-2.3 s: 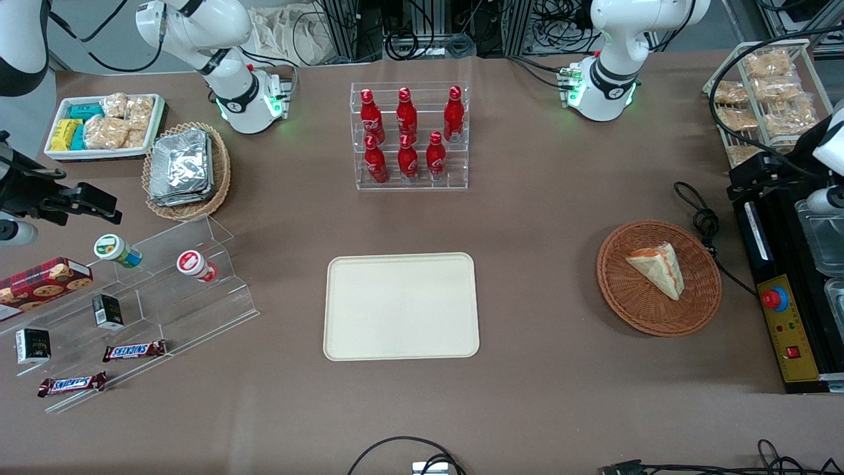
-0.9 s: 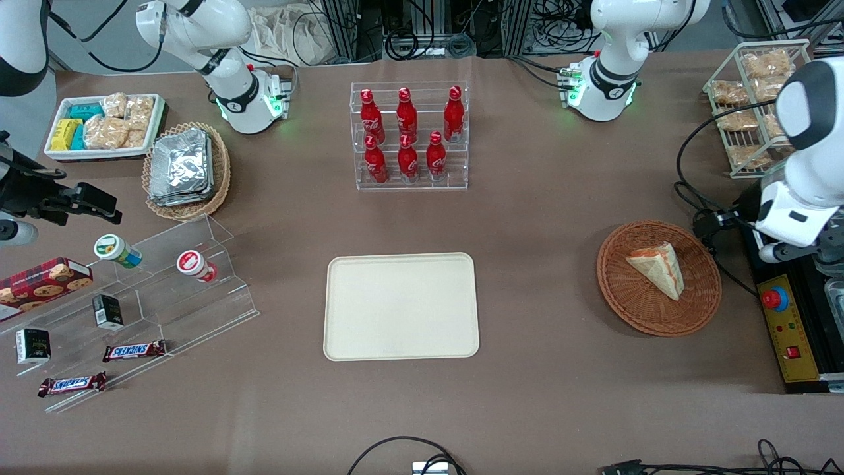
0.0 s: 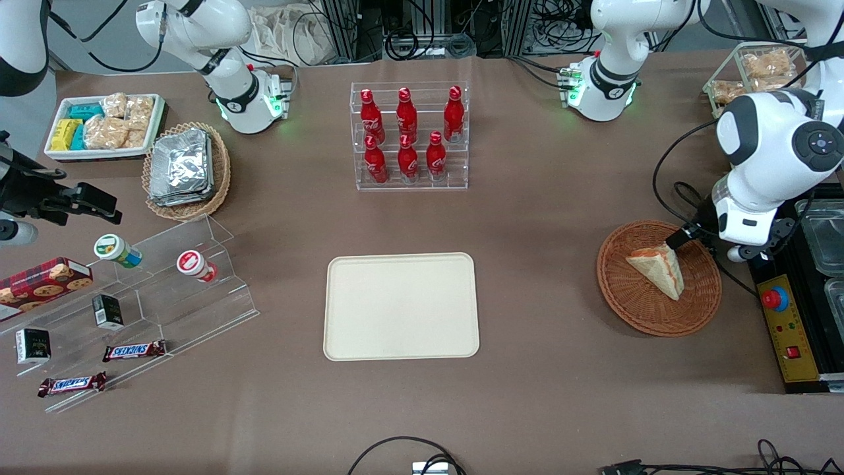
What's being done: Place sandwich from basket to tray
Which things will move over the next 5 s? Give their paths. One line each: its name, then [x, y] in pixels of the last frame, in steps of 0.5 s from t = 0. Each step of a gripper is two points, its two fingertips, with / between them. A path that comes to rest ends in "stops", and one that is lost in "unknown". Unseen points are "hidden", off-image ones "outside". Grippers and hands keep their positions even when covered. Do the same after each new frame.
triangular sandwich: [658, 269] [658, 269] [658, 269] [658, 269] [661, 270] [668, 270] [683, 270] [659, 278] [613, 285] [561, 290] [506, 296]
gripper: [671, 245]/[701, 225] [660, 254]/[688, 234] [654, 261]/[680, 241] [650, 266]/[676, 247] [653, 264]/[666, 254] [662, 261]/[672, 256] [680, 254]/[690, 252] [660, 260]/[672, 259] [620, 270]/[632, 269] [564, 272]/[576, 272] [499, 272]/[509, 273]

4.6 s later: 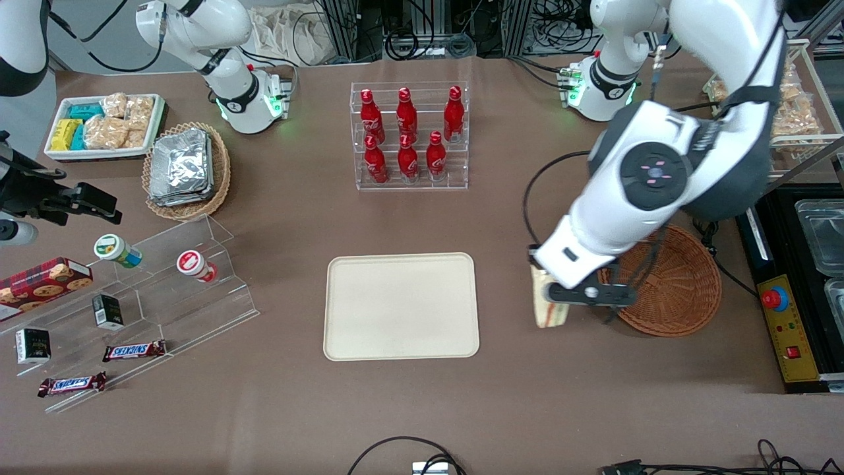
triangular sandwich: [551, 292] [495, 297] [461, 304] [448, 309] stops
gripper: [548, 271]/[560, 272] [489, 275]/[500, 275] [460, 287]/[470, 288] [446, 297]/[455, 297] [443, 295]/[453, 295] [436, 293]/[457, 294] [427, 304]/[464, 299] [475, 297]/[515, 282] [573, 304]/[616, 278] [604, 295]/[648, 268] [646, 263]/[696, 242]

